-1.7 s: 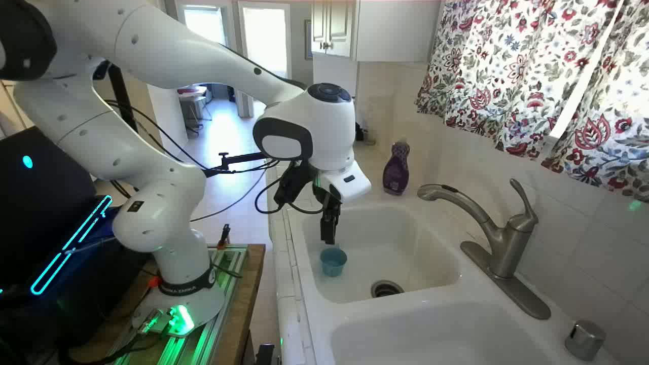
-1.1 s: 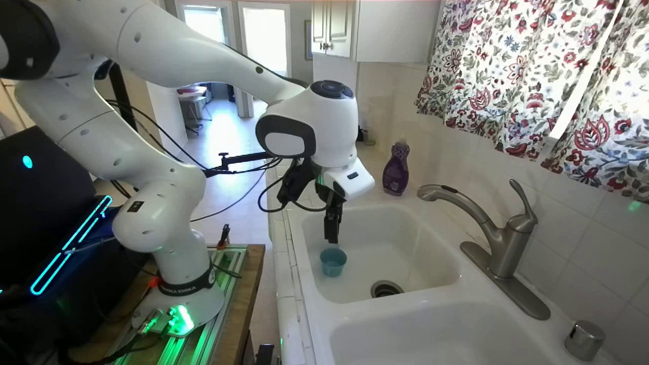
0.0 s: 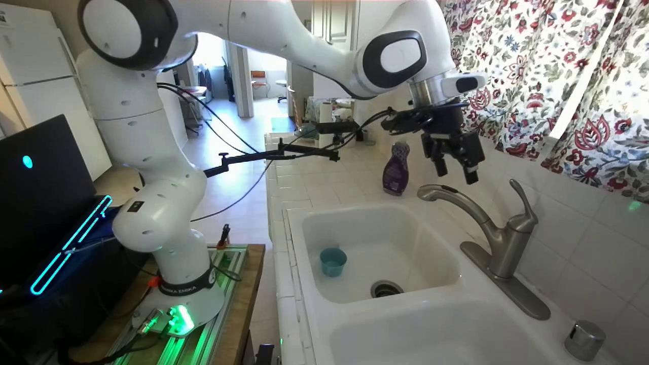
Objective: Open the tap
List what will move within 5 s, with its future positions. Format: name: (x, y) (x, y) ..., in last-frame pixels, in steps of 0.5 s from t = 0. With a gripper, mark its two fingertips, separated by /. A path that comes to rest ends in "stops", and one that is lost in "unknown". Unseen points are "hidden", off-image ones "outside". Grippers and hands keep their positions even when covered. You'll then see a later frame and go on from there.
gripper: (471, 183)/(444, 176) (509, 159)/(477, 161) (513, 166)/(499, 167) (511, 172)/(511, 172) (515, 174)/(515, 174) (518, 179)/(518, 179) (521, 181)/(521, 181) (526, 186)/(526, 186) (535, 193)/(534, 193) (524, 172)/(523, 172) (510, 175)/(510, 175)

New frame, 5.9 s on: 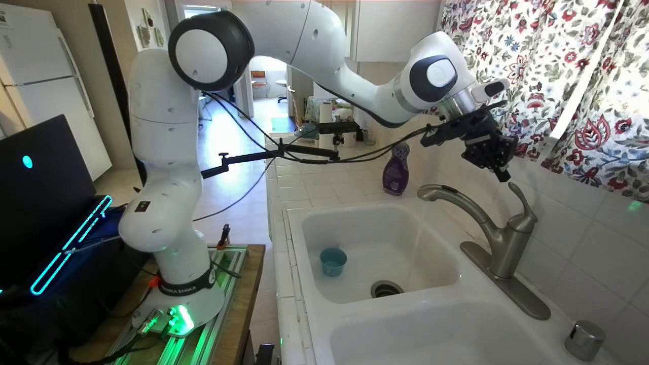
gripper: (506, 179)/(506, 179) (509, 181)/(508, 181) (511, 184)/(510, 184) (511, 183)/(511, 183) (513, 180)/(513, 180) (514, 182)/(514, 182) (519, 187)/(519, 187) (533, 205)/(533, 205) (523, 206)/(522, 206) (491, 182)/(491, 182) (490, 185)/(489, 185)

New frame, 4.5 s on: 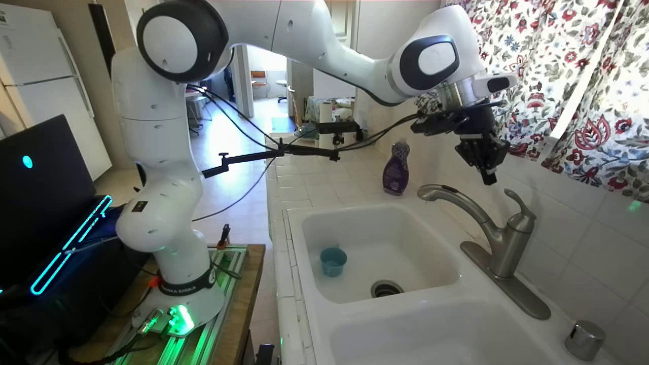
gripper: (492, 183)/(492, 183) (489, 185)/(489, 185) (495, 192)/(495, 192) (505, 193)/(504, 193) (511, 197)/(511, 197) (522, 196)/(522, 196) (516, 198)/(515, 198) (509, 203)/(508, 203) (522, 207)/(521, 207) (529, 207)/(529, 207) (531, 201)/(531, 201)

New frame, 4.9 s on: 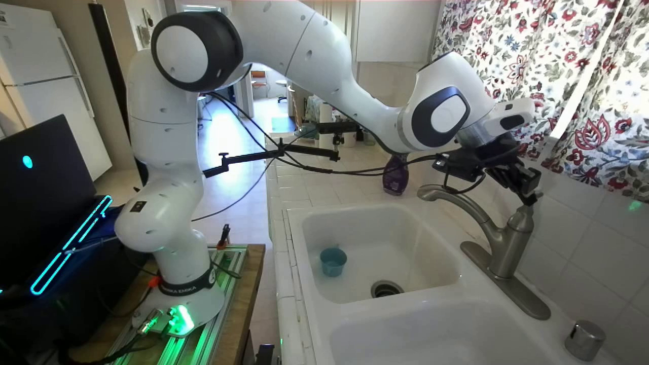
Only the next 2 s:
gripper: (531, 202)/(531, 202) (529, 203)/(528, 203) (500, 190)/(491, 185) (454, 155)/(440, 140) (444, 148)/(431, 131)

